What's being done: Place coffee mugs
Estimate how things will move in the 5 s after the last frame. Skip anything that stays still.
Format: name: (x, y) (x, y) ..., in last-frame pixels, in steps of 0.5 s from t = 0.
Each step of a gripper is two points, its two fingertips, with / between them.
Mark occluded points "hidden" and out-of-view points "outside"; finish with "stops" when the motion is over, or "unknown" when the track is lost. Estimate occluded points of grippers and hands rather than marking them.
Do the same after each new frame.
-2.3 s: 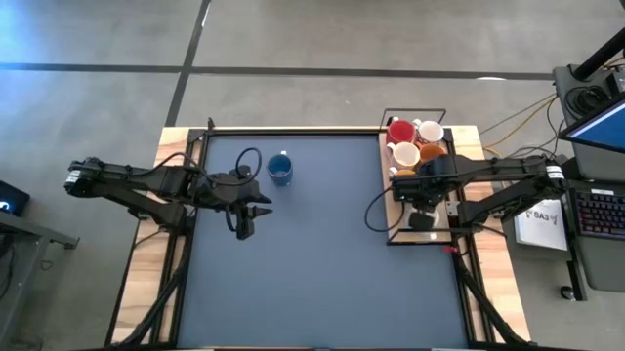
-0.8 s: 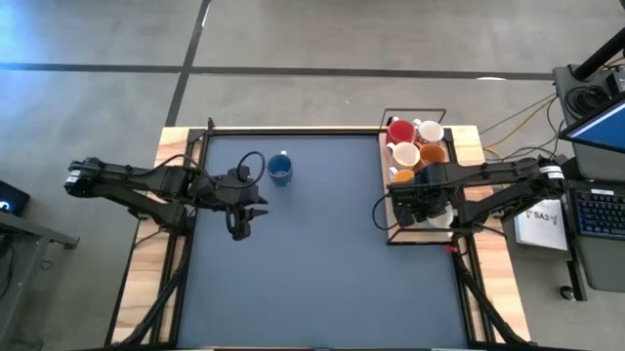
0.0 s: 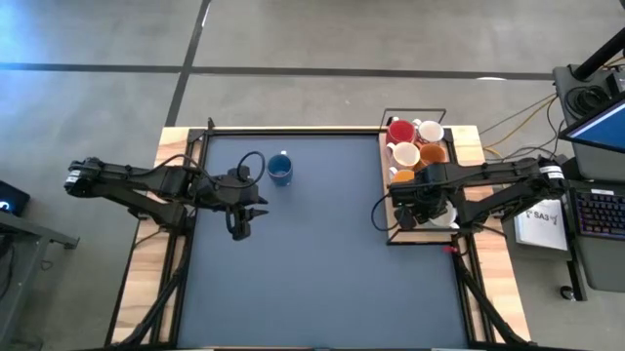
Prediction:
blue mug: (280, 169) (280, 169) (280, 169) (280, 169) (280, 169) hidden (306, 175) (322, 191) (339, 207) (340, 212) (341, 213)
robot's left gripper: (267, 203)/(268, 210) (268, 203)/(268, 210) (272, 196)/(273, 203) (278, 185)/(280, 191) (276, 173)/(278, 179) (284, 175)/(285, 180) (307, 182)/(307, 182) (339, 204)/(339, 204) (341, 218)/(341, 218) (341, 220)/(341, 222) (343, 215)/(343, 223)
robot's right gripper: (423, 220)/(427, 218) (424, 220)/(428, 218) (414, 206)/(418, 204) (394, 195)/(397, 192) stops

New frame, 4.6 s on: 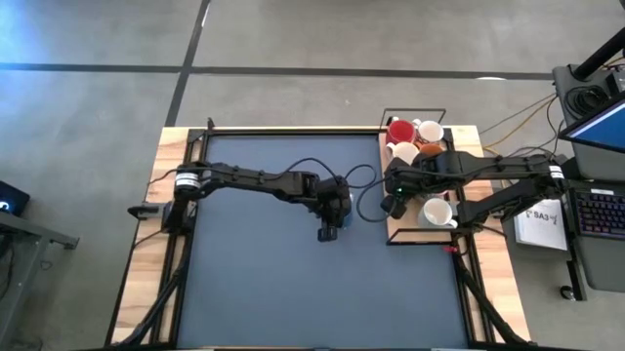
blue mug: (341, 213) (341, 214) (341, 214) (343, 214) (349, 217) (354, 219) (358, 220) (359, 218) (364, 217) stops
robot's left gripper: (342, 220)/(341, 223) (344, 214)/(344, 222) (327, 215)/(327, 223) (305, 214)/(306, 223) (293, 211)/(294, 219) (294, 210)/(295, 219) (294, 207)/(296, 215) (294, 207)/(296, 215) (294, 207)/(296, 215) (292, 209)/(294, 217) (292, 214)/(293, 222)
robot's right gripper: (394, 189)/(396, 186) (391, 191)/(392, 188) (356, 206)/(358, 200) (349, 221)/(349, 213) (337, 232)/(337, 224) (355, 229)/(355, 229) (373, 228)/(372, 227) (373, 229)/(370, 223) (361, 228)/(364, 224) (349, 228)/(354, 223) (348, 218)/(353, 214)

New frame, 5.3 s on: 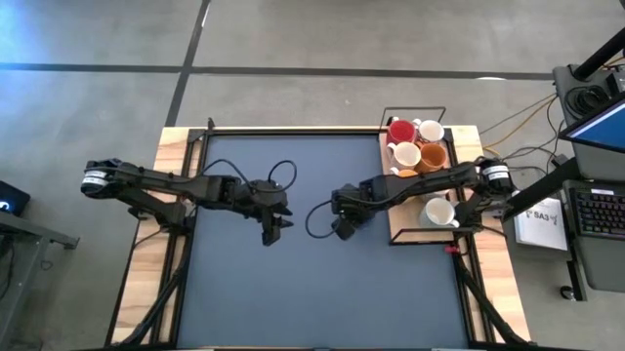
blue mug: (363, 214) (361, 214) (357, 216) (355, 217) (354, 216) (354, 216) (353, 215) (360, 210) (376, 206) (392, 212) (403, 221)
robot's right gripper: (350, 218)/(351, 218) (354, 222)/(354, 222) (354, 222)/(354, 222) (357, 228)/(357, 226) (352, 229)/(353, 222) (338, 219)/(344, 214) (341, 221)/(343, 218) (363, 219)/(363, 219) (370, 214)/(370, 214) (386, 217)/(386, 217) (397, 226)/(397, 226)

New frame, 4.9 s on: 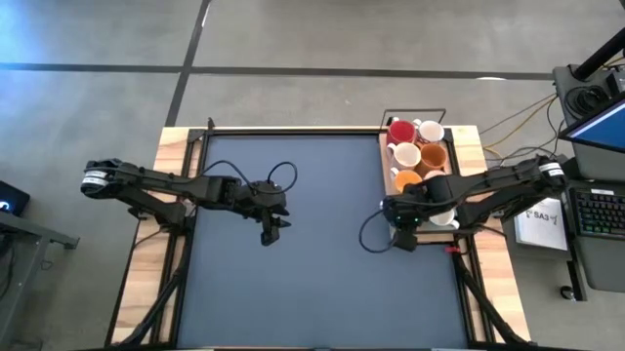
robot's left gripper: (289, 215)/(290, 223) (289, 215)/(291, 223) (289, 215)/(290, 223) (289, 215)/(290, 223) (288, 215)/(289, 224) (285, 211)/(285, 220) (272, 193)/(273, 203) (261, 191)/(262, 201) stops
robot's right gripper: (397, 226)/(397, 226) (400, 227)/(400, 227) (402, 229)/(402, 229) (402, 230)/(403, 224) (395, 224)/(395, 219) (398, 213)/(398, 208) (411, 208)/(411, 204) (419, 206)/(419, 202) (425, 202)/(425, 198) (409, 201)/(408, 197) (399, 205)/(399, 201)

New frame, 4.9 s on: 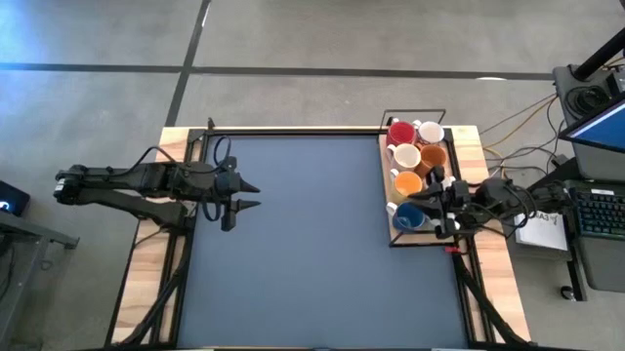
robot's left gripper: (260, 191)/(260, 201) (258, 192)/(259, 202) (259, 192)/(259, 202) (274, 204)/(273, 214) (268, 194)/(267, 204) (259, 192)/(259, 201) (247, 181)/(249, 190) (240, 175)/(243, 183) (244, 178)/(246, 186) stops

